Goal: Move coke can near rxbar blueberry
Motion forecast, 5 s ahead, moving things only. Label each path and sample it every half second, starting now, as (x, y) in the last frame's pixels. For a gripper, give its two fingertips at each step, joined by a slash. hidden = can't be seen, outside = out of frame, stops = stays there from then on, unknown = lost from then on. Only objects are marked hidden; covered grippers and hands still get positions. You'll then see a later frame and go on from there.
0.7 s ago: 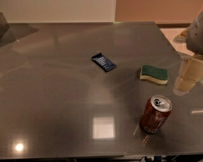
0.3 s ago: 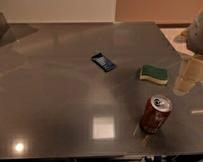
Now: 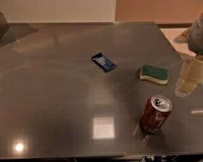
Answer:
red coke can: (156, 114) (156, 114) (156, 114) (156, 114) (156, 114) (154, 112) (145, 101) (134, 86) (125, 73) (118, 63) (117, 62)
robot gripper: (179, 95)/(174, 41) (183, 108)/(172, 52) (181, 122)/(164, 64) (175, 131)/(156, 76) (167, 134)/(150, 87) (158, 123)/(149, 97) (148, 110)/(141, 86) (136, 93)/(132, 71) (126, 79)/(124, 60) (118, 68)/(117, 51) (116, 66)/(116, 51)

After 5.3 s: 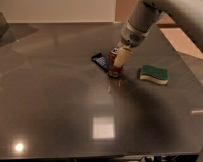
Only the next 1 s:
robot gripper: (115, 66)/(116, 51) (114, 68)/(115, 49) (115, 73)/(116, 43)

